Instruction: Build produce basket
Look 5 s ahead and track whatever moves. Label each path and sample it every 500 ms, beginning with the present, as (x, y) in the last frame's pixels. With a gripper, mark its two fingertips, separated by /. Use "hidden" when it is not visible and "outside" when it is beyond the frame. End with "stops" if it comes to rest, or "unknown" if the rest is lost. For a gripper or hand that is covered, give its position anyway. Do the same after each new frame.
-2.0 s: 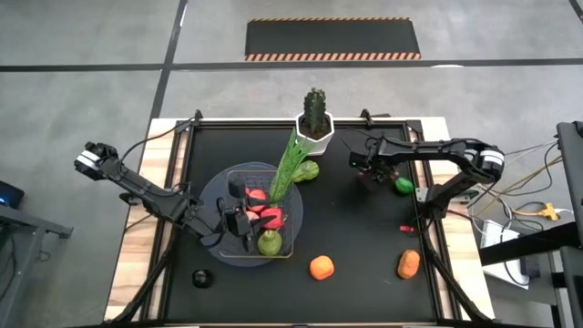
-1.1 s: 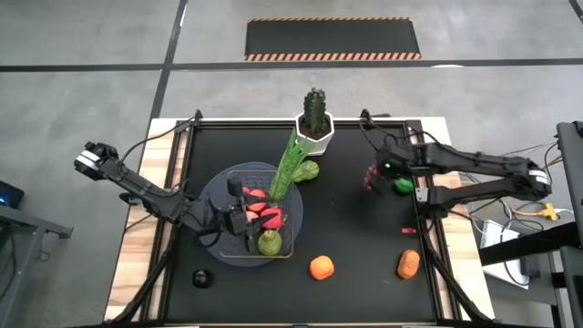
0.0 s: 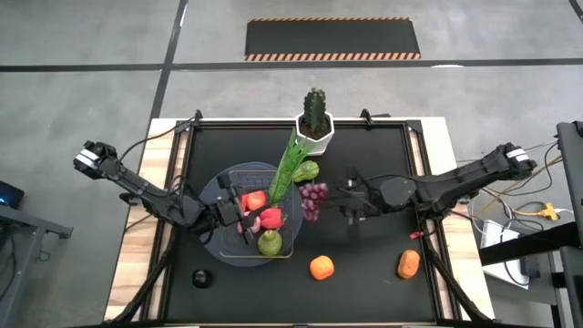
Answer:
purple grape bunch: (312, 200) (295, 190) (284, 193) (281, 196) (278, 201) (273, 205) stops
left gripper: (262, 189)/(271, 206) (261, 189)/(270, 206) (261, 189)/(270, 206) (261, 189)/(270, 206) (261, 189)/(270, 206) (262, 190)/(269, 207) (268, 223)/(267, 244) (229, 275)/(213, 285) (217, 280)/(195, 284) (215, 276)/(191, 277) (213, 276)/(192, 279)
right gripper: (318, 195)/(319, 203) (298, 194)/(299, 200) (282, 197)/(282, 204) (274, 200)/(274, 208) (271, 198)/(272, 228) (311, 195)/(310, 222) (331, 201)/(332, 218) (334, 202)/(336, 216) stops

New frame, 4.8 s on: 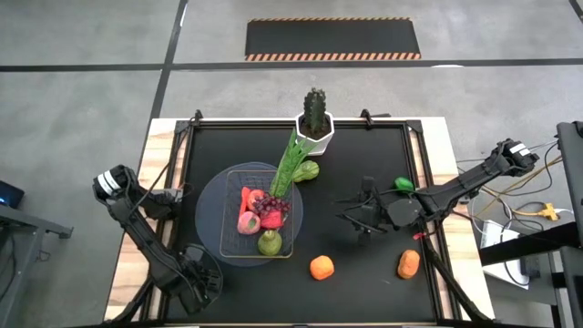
black round fruit: hidden hidden hidden (258, 258) hidden hidden hidden (242, 190) stops
left gripper: (214, 276)/(191, 278) (212, 276)/(193, 280) (219, 290)/(200, 296) (260, 243)/(257, 260) (253, 191)/(249, 208) (247, 184)/(243, 201) (247, 183)/(242, 203) (257, 189)/(252, 213) (278, 206)/(272, 230) (288, 214)/(281, 238) (288, 213)/(279, 237)
right gripper: (334, 201)/(336, 216) (334, 201)/(336, 216) (334, 201)/(336, 216) (334, 201)/(336, 216) (334, 201)/(336, 216) (334, 201)/(336, 216) (339, 202)/(339, 214) (343, 222)/(345, 233) (334, 239)/(339, 256) (322, 246)/(328, 266) (312, 253)/(322, 275)

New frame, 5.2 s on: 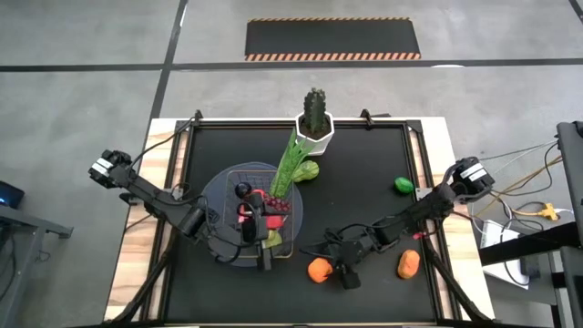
round orange fruit: (320, 270) (309, 254) (298, 239) (290, 233) (285, 233) (280, 233) (280, 232) (277, 227) (267, 223) (248, 225) (246, 231)
left gripper: (288, 213)/(279, 237) (275, 205)/(272, 230) (261, 197)/(264, 224) (260, 198)/(264, 228) (266, 206)/(267, 238) (272, 213)/(271, 249) (278, 216)/(275, 247) (277, 213)/(277, 241) (267, 210)/(270, 235) (250, 214)/(254, 237) (248, 220)/(253, 242)
right gripper: (309, 256)/(319, 278) (305, 243)/(309, 263) (301, 230)/(300, 248) (297, 226)/(292, 243) (294, 228)/(287, 244) (290, 231)/(281, 245) (290, 230)/(281, 244) (291, 228)/(279, 248) (302, 216)/(290, 235) (321, 198)/(312, 209) (322, 198)/(314, 209)

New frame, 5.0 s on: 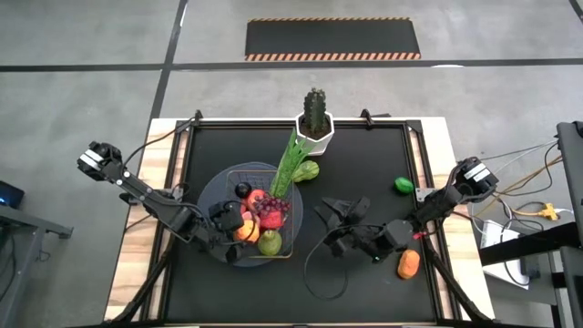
round orange fruit: (246, 231) (246, 242) (247, 242) stops
light green chayote: (305, 171) (305, 171) (305, 171) (305, 171) (305, 171) (305, 171) (305, 171) (304, 171) (307, 173) (319, 179) (322, 188)
left gripper: (248, 220)/(253, 242) (247, 229)/(251, 251) (255, 217)/(257, 250) (263, 202)/(267, 235) (255, 189)/(264, 222) (249, 185)/(259, 215) (248, 185)/(259, 214) (247, 185)/(259, 213) (247, 185)/(259, 213) (249, 186)/(261, 215) (263, 190)/(270, 222)
right gripper: (322, 198)/(314, 209) (323, 195)/(316, 206) (333, 195)/(321, 207) (325, 206)/(319, 224) (314, 186)/(316, 201) (307, 163)/(310, 183) (301, 160)/(306, 182) (300, 161)/(306, 181) (303, 164)/(311, 181) (316, 170)/(322, 187) (323, 179)/(326, 197)

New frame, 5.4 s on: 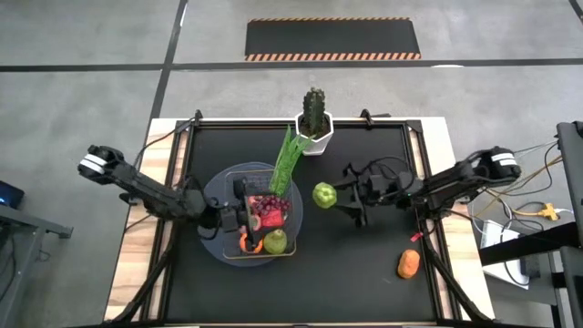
light green chayote: (324, 195) (304, 203) (298, 204) (290, 205) (269, 206) (248, 203) (244, 202) stops
left gripper: (273, 193)/(277, 228) (292, 189)/(296, 222) (299, 190)/(301, 217) (292, 194)/(294, 213) (273, 194)/(277, 214) (252, 191)/(259, 210) (247, 189)/(255, 208) (246, 189)/(254, 208) (245, 188)/(256, 209) (251, 188)/(263, 211) (261, 191)/(271, 212)
right gripper: (329, 187)/(330, 205) (308, 194)/(310, 213) (302, 194)/(304, 213) (307, 194)/(310, 214) (321, 192)/(325, 214) (330, 193)/(335, 216) (330, 195)/(335, 217) (331, 196)/(335, 218) (331, 196)/(335, 218) (335, 194)/(336, 214) (355, 190)/(353, 207)

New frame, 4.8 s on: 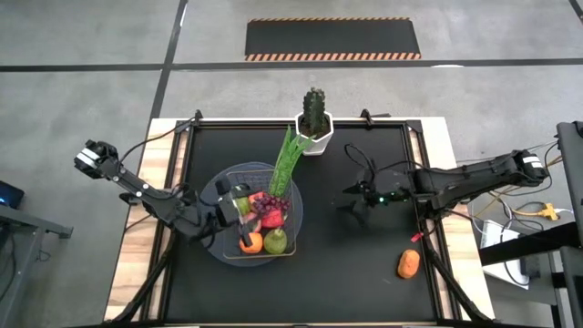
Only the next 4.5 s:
bright green lime: hidden hidden hidden (404, 186) (390, 187) (367, 189) (344, 190) (334, 214) (324, 219) (320, 219)
left gripper: (260, 190)/(270, 212) (262, 191)/(272, 210) (262, 191)/(272, 210) (262, 191)/(272, 210) (262, 192)/(272, 211) (262, 193)/(272, 212) (262, 194)/(271, 213) (276, 210)/(280, 232) (298, 213)/(299, 237) (302, 210)/(307, 236)
right gripper: (343, 190)/(337, 209) (373, 189)/(377, 205) (384, 184)/(385, 201) (395, 179)/(392, 197) (387, 179)/(384, 196) (365, 182)/(364, 197) (343, 184)/(344, 198) (338, 206)/(338, 222) (327, 211)/(328, 227) (323, 211)/(324, 227)

